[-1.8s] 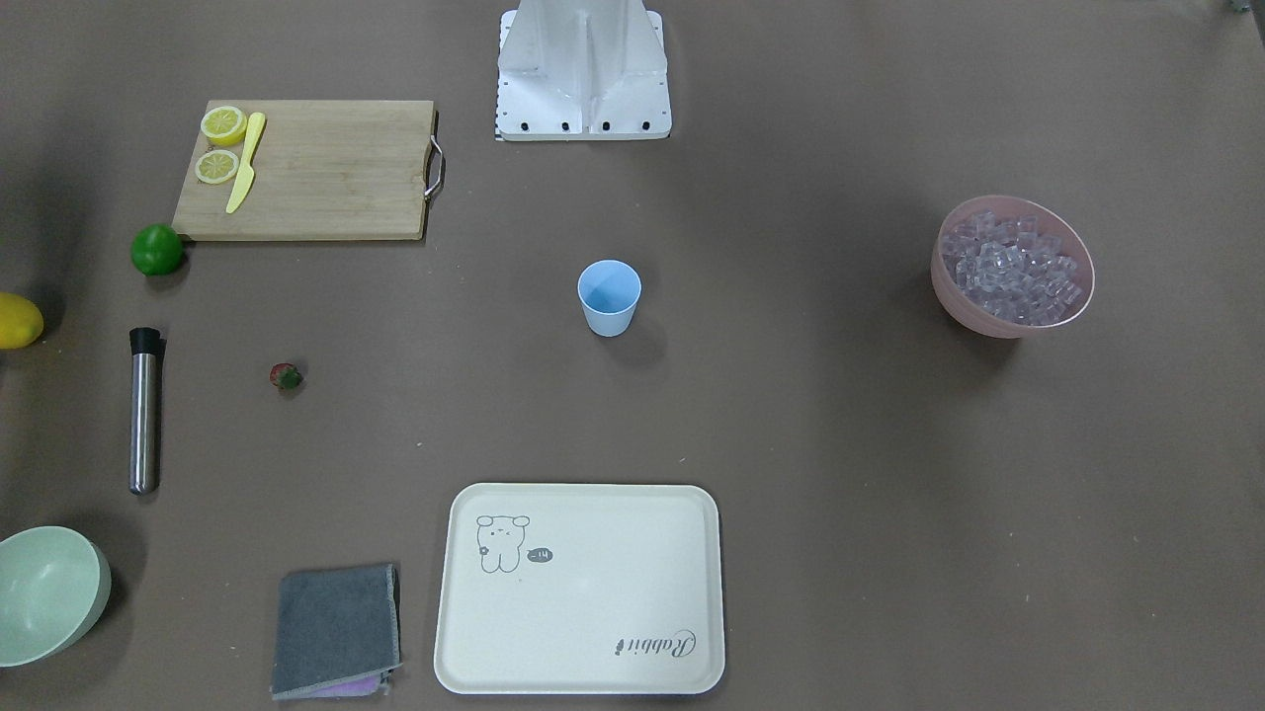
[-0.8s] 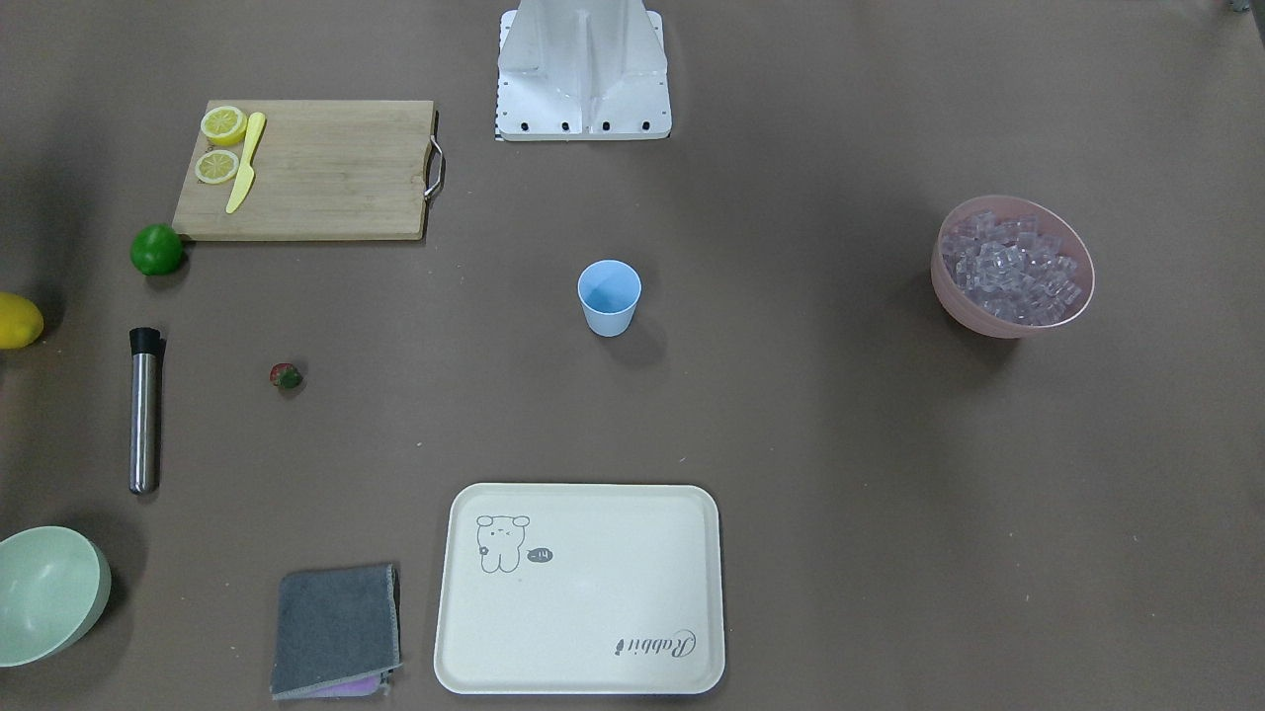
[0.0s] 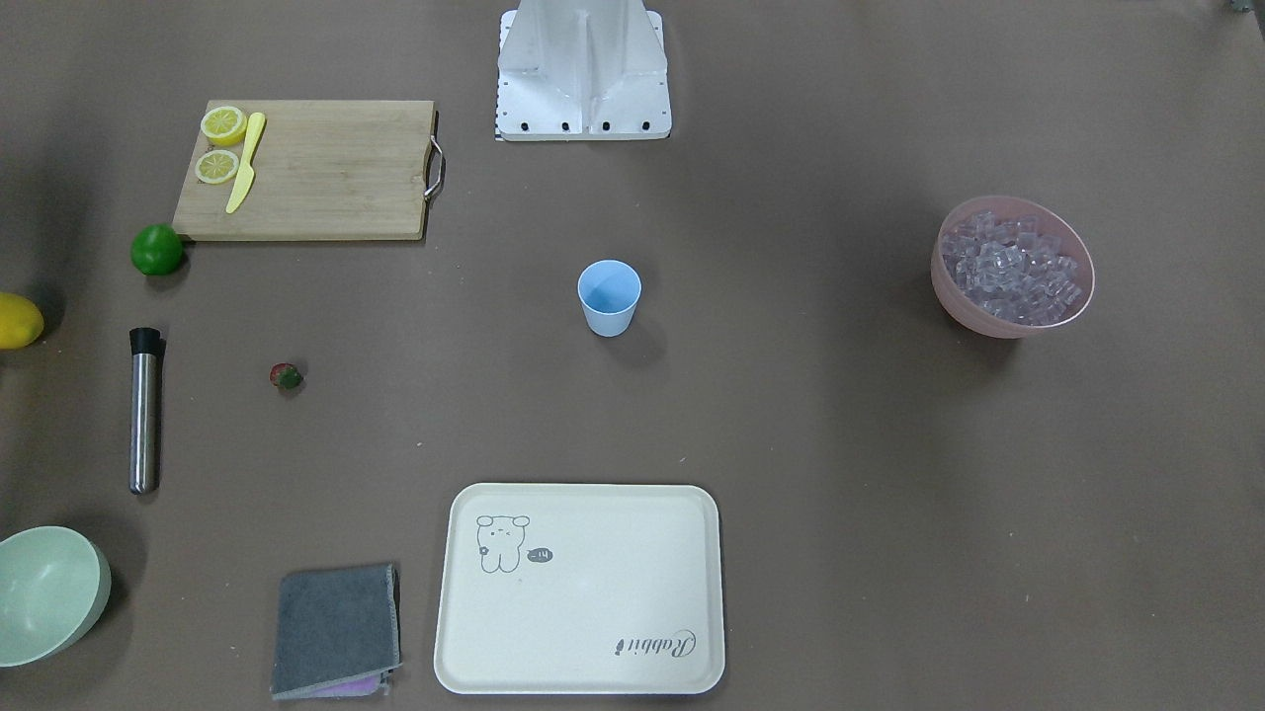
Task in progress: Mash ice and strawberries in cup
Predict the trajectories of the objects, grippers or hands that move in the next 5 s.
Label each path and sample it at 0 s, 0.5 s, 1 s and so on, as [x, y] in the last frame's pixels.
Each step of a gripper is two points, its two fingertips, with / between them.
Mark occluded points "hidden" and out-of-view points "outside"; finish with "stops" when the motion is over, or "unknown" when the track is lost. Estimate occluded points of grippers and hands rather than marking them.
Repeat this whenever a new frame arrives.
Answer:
robot's left gripper: outside outside outside outside/[1216, 316] [1187, 335]/[1103, 306] [1070, 320]/[1006, 276] [1037, 292]/[987, 245] [1021, 279]/[985, 243] [1025, 270]/[992, 237] [1017, 272]/[985, 239] [1008, 266]/[990, 248]

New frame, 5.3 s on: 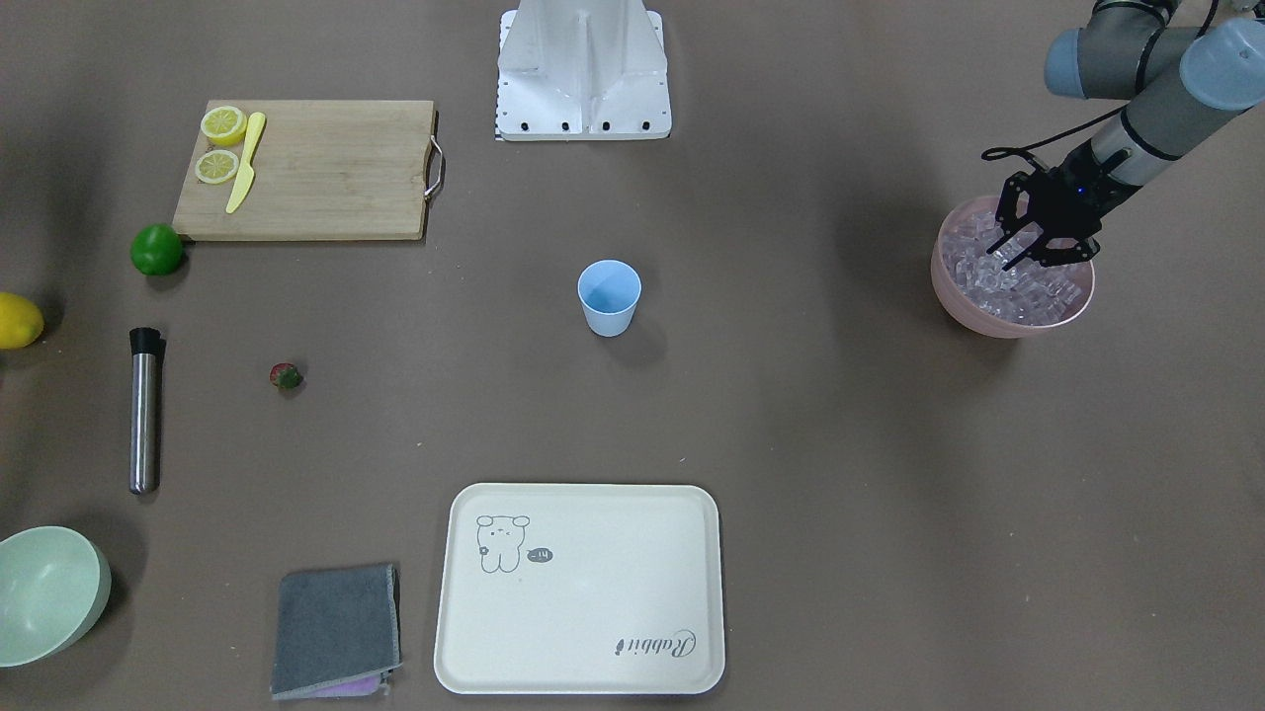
clear ice cube: [1010, 251] [1007, 258] [984, 283] [911, 298] [802, 290] [692, 281] [623, 274] [610, 266] [608, 289] [609, 302] [609, 302]
robot's left gripper: [1004, 266]/[992, 252] [1000, 273]/[987, 258] [962, 315]/[948, 298] [867, 340]/[851, 323] [749, 334]/[732, 319] [667, 306]/[651, 291] [616, 284]/[601, 270] [607, 278]/[593, 265] [610, 281]/[594, 266] [643, 301]/[590, 252] [747, 349]/[696, 294]

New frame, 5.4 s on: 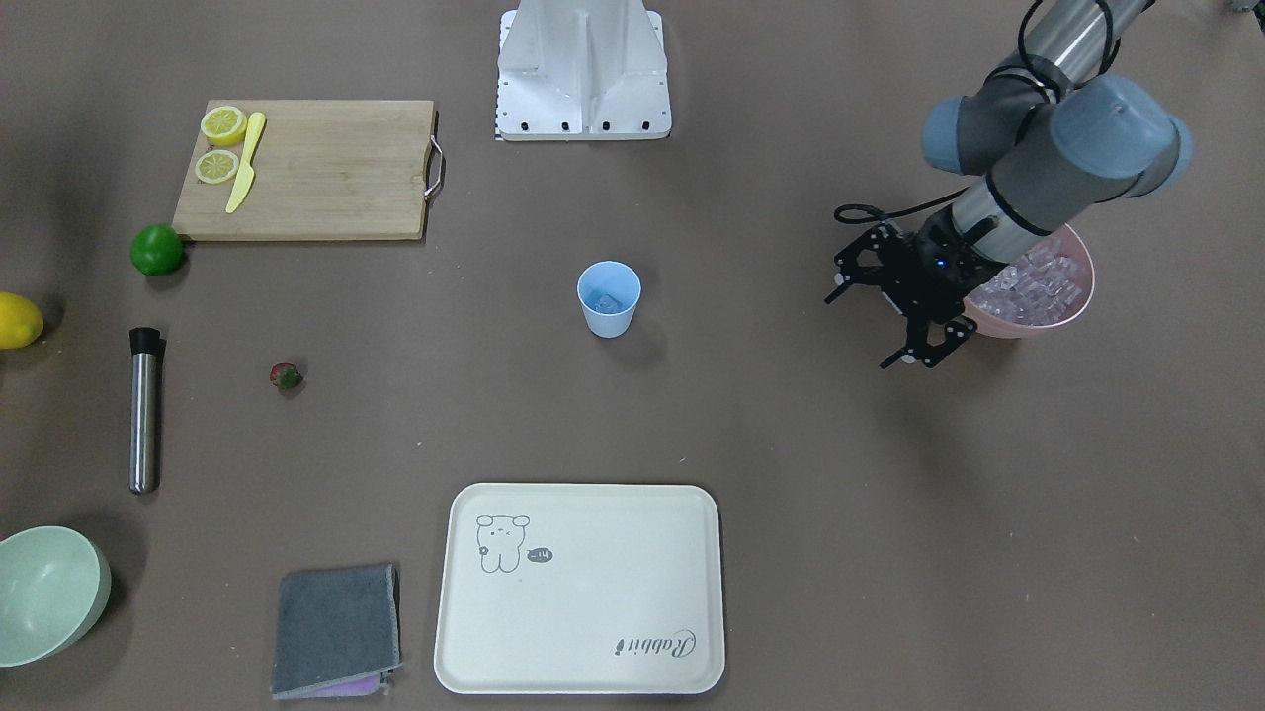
robot's left gripper: [880, 361]/[832, 302] [991, 351]/[945, 294] [1027, 331]/[984, 274] [1043, 317]/[1002, 261] [1027, 314]/[989, 259] [1013, 312]/[978, 260] [1010, 312]/[976, 262] [1005, 302]/[981, 267] [996, 281]/[996, 281] [1001, 267]/[998, 262] [1024, 288]/[994, 248]

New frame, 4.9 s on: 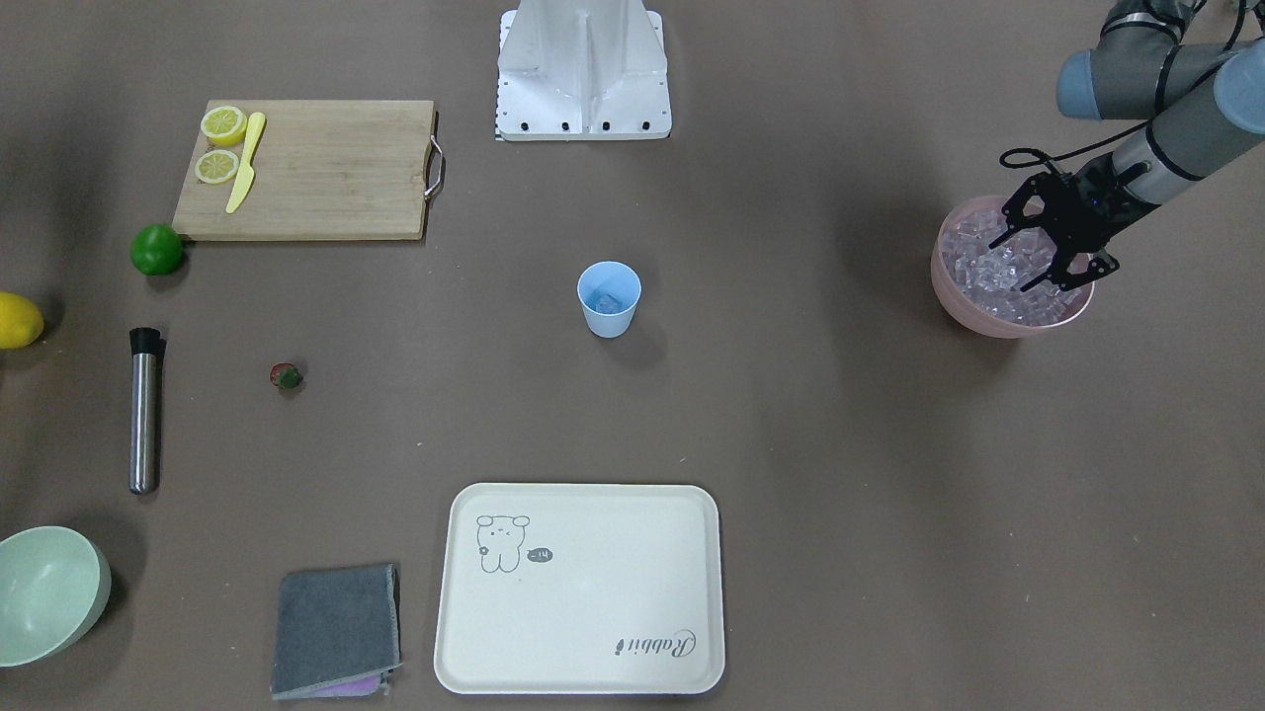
clear ice cube: [1000, 269] [1000, 269] [1000, 269] [1000, 269] [1000, 267] [1000, 266] [1005, 267] [1015, 273] [931, 280] [814, 289] [741, 284]
robot's left gripper: [1019, 284]/[995, 250] [1032, 294]/[992, 241] [1030, 301]/[990, 249] [1022, 302]/[983, 253] [1003, 286]/[984, 261] [993, 276]/[976, 250] [1017, 281]/[997, 255] [1022, 291]/[1001, 261] [964, 307]/[941, 275] [833, 307]/[810, 275] [698, 291]/[674, 262]

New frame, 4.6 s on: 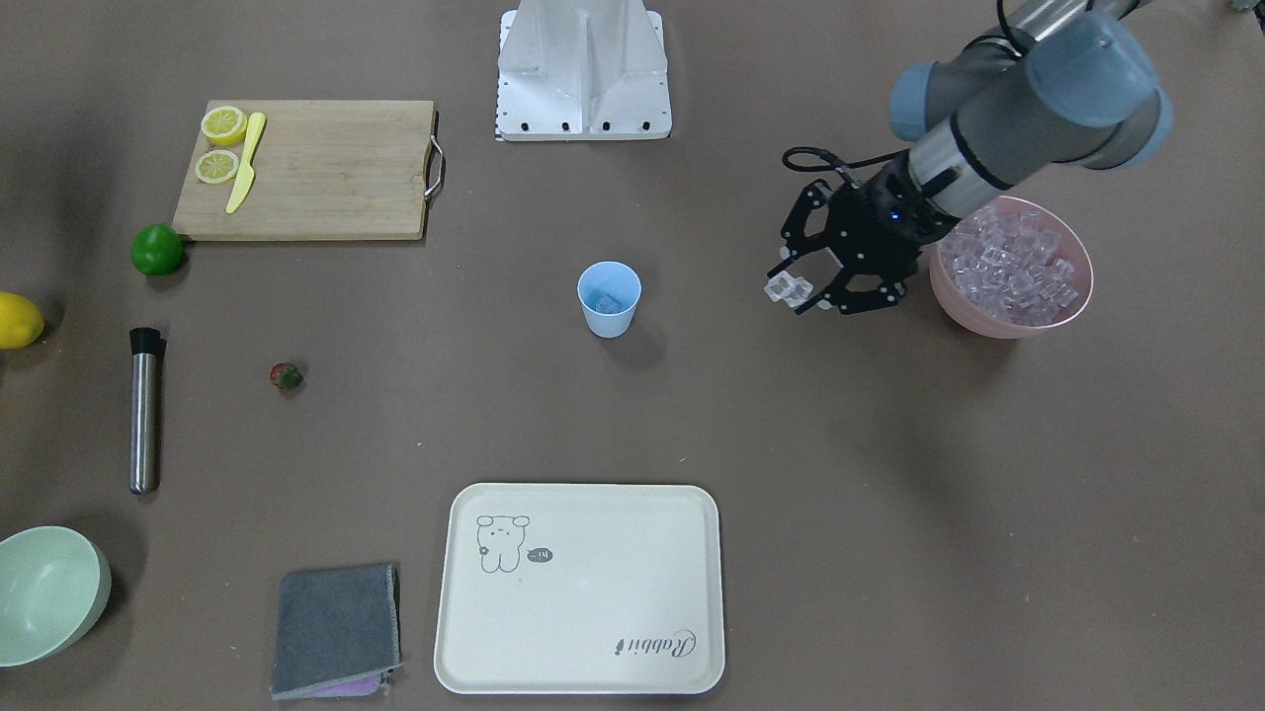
clear ice cube: [789, 290] [728, 282] [667, 273] [618, 269] [615, 281] [612, 294] [609, 304] stops
robot's left gripper: [801, 306]/[778, 275] [676, 286]/[652, 258] [634, 276]/[610, 250] [623, 282]/[599, 258] [622, 285]/[598, 261] [627, 287]/[591, 249] [659, 308]/[607, 256] [766, 352]/[705, 298] [931, 390]/[855, 342] [1079, 389]/[994, 349] [1162, 395]/[1072, 362]
robot's right gripper: outside outside outside outside outside outside outside outside outside [113, 310]/[19, 338] [270, 340]/[185, 367]

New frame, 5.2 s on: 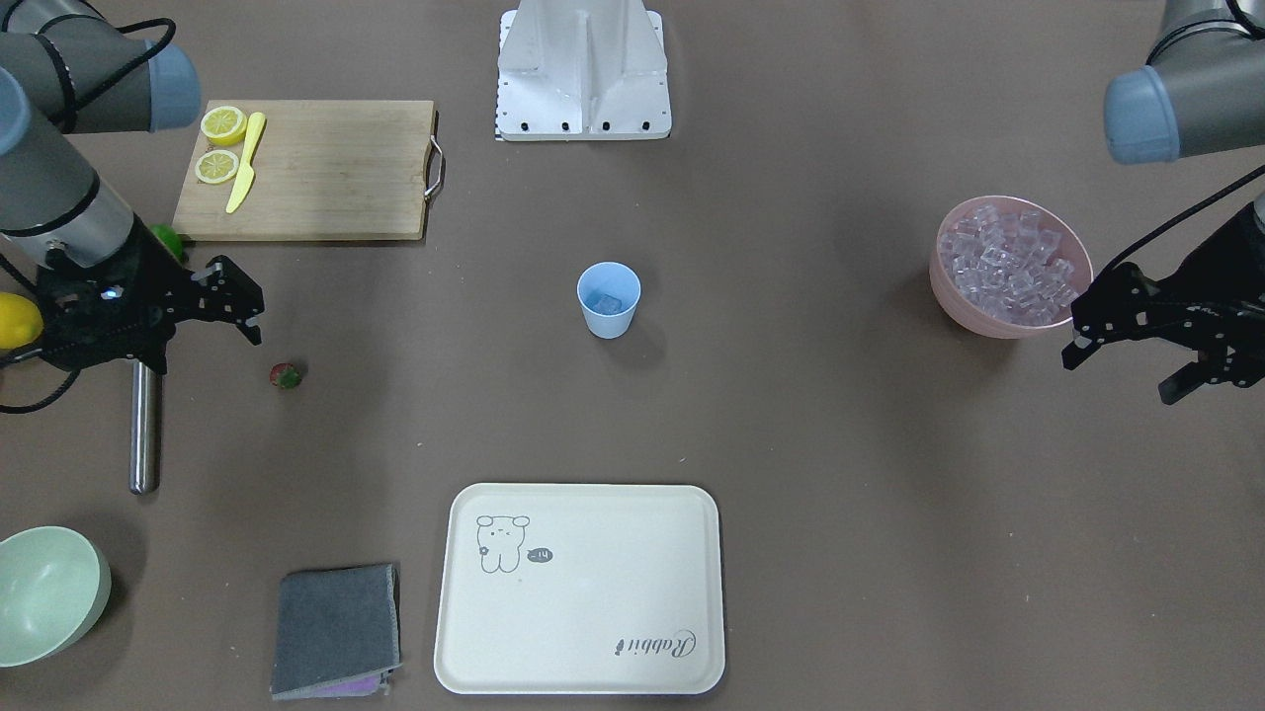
red strawberry: [287, 375] [287, 375] [287, 375] [287, 375] hidden hidden hidden hidden hidden [364, 329] [419, 304]
robot's left gripper: [1170, 397]/[1078, 363] [1193, 391]/[1098, 353] [1196, 368]/[1101, 329] [1192, 362]/[1097, 323] [1192, 362]/[1097, 322] [1195, 361]/[1101, 322] [1208, 368]/[1110, 331] [1206, 364]/[1109, 328] [1199, 364]/[1103, 327] [1191, 365]/[1095, 327] [1180, 374]/[1087, 338]
robot's right gripper: [288, 341]/[205, 365] [303, 346]/[224, 363] [301, 359]/[223, 373] [314, 372]/[243, 387] [319, 373]/[256, 388] [307, 381]/[289, 386] [302, 384]/[288, 388] [300, 387]/[285, 391] [331, 369]/[317, 375] [382, 339]/[367, 346] [464, 309]/[450, 317]

